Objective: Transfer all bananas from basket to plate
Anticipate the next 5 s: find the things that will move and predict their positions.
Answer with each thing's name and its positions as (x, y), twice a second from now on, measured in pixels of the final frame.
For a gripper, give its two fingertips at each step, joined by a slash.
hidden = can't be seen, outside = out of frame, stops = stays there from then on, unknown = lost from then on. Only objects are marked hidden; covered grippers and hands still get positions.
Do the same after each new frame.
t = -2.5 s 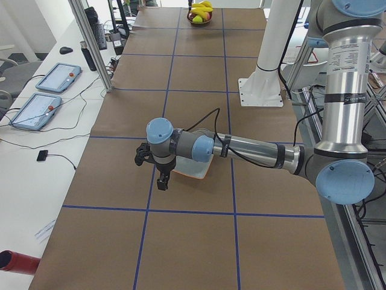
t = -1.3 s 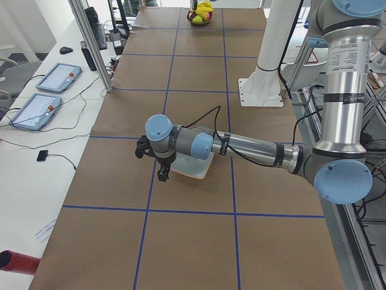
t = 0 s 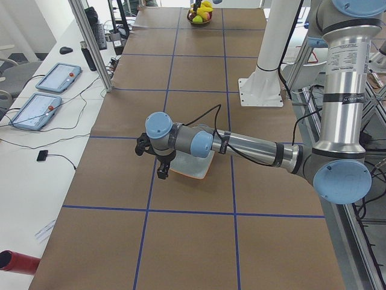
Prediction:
long yellow banana: (199, 11) (199, 11) (199, 11) (199, 11) (199, 11) (199, 11) (199, 11) (198, 11) (197, 11) (193, 10) (179, 19)
robot's right gripper: (196, 14)/(200, 8) (199, 14)/(203, 8) (200, 15)/(204, 8) (201, 15)/(205, 9) (202, 16)/(206, 10) (202, 16)/(205, 10) (201, 16)/(204, 11) (201, 16)/(204, 11) (200, 15)/(202, 12) (197, 13)/(198, 10) (182, 20)/(184, 17)

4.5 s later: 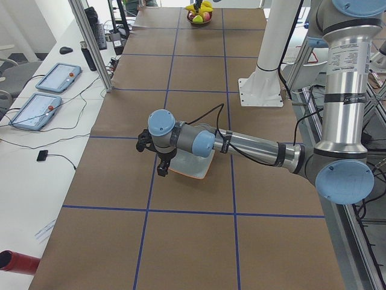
long yellow banana: (194, 9) (180, 18) (173, 31) (171, 47) (173, 53) (177, 55) (181, 57) stops
robot's left gripper: (166, 173)/(173, 154) (164, 170)/(171, 152) (151, 149)/(158, 133) (152, 121)/(157, 106) (158, 93)/(159, 77) (166, 75)/(167, 60) (174, 65)/(174, 49) (180, 60)/(178, 45) (180, 60)/(179, 46) (180, 58)/(179, 48) (180, 57)/(180, 50)
robot's right gripper: (197, 13)/(199, 10) (183, 19)/(185, 16) (173, 35)/(174, 32) (174, 48)/(175, 46) (180, 57)/(182, 56) (186, 58)/(186, 58) (187, 57)/(187, 58) (187, 56)/(188, 57) (188, 55)/(188, 56) stops

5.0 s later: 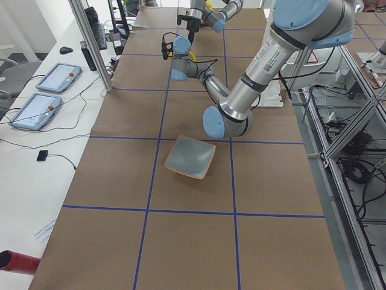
long yellow banana: (183, 56) (177, 75) (179, 100) (182, 125) (186, 151) (188, 156) (190, 155) stops
robot's left gripper: (180, 57)/(180, 50) (176, 76)/(175, 70) (172, 121)/(171, 114) (179, 148)/(178, 141) (185, 159)/(184, 152) (187, 161)/(186, 153) (187, 161)/(185, 152) (185, 157)/(183, 146) (178, 147)/(178, 135) (176, 144)/(175, 130) (175, 143)/(174, 128)
robot's right gripper: (188, 52)/(188, 53) (186, 39)/(187, 41) (181, 37)/(182, 38) (179, 38)/(181, 38) (178, 39)/(181, 38) (179, 38)/(182, 38) (180, 38)/(182, 38) (180, 37)/(182, 36) (182, 25)/(183, 23) (191, 15)/(192, 11) (198, 1)/outside

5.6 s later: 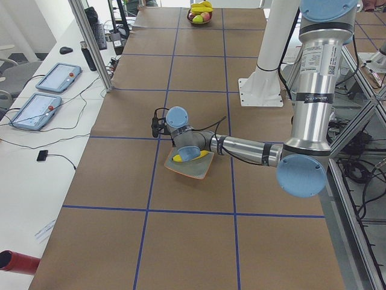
robot's right gripper: (207, 2)/outside (208, 3)/outside (207, 3)/outside (206, 4)/outside (206, 5)/(210, 1) (207, 6)/(210, 3) (206, 5)/(207, 4) (204, 4)/(206, 2) (202, 2)/outside outside outside

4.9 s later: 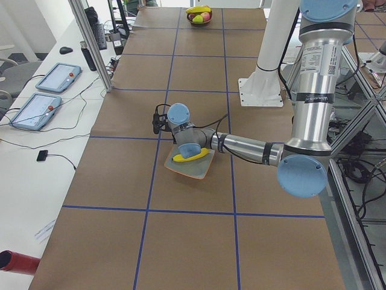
curved yellow banana: hidden hidden (167, 22) (169, 38) (172, 53) (172, 54) (172, 56) (173, 57) (174, 57) (174, 57) (174, 64)
robot's left gripper: (175, 139)/(175, 123) (165, 130)/(165, 115) (155, 104)/(153, 89) (158, 80)/(155, 65) (167, 64)/(163, 49) (172, 61)/(168, 47) (173, 61)/(169, 47) (174, 61)/(170, 47) (174, 59)/(171, 49) (174, 57)/(172, 51) (174, 64)/(172, 58)
robot's right gripper: outside (180, 4)/(180, 2) (172, 21)/(172, 19) (175, 40)/(175, 39) (180, 51)/(180, 50) (181, 55)/(181, 55) (181, 55)/(181, 55) (181, 55)/(181, 55) (182, 56)/(182, 57) (182, 56)/(182, 56) (183, 47)/(182, 48)

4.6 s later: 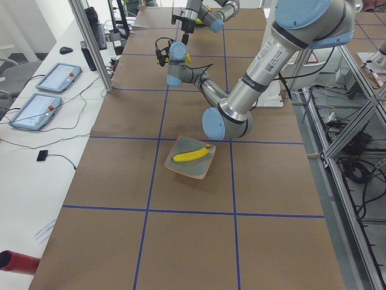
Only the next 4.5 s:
curved yellow banana: (174, 57) (174, 66) (174, 95) (175, 127) (175, 156) (179, 160) (183, 164) (187, 164) (191, 160) (190, 161)
robot's left gripper: (174, 57)/(172, 51) (173, 68)/(171, 62) (166, 97)/(164, 91) (175, 138)/(172, 132) (176, 158)/(174, 152) (172, 165)/(171, 158) (182, 166)/(181, 160) (190, 168)/(188, 162) (192, 163)/(191, 157) (193, 161)/(191, 155)
robot's right gripper: (182, 55)/(182, 55) (182, 45)/(182, 46) (178, 40)/(178, 41) (177, 41)/(178, 41) (175, 42)/(177, 41) (173, 40)/(175, 39) stops

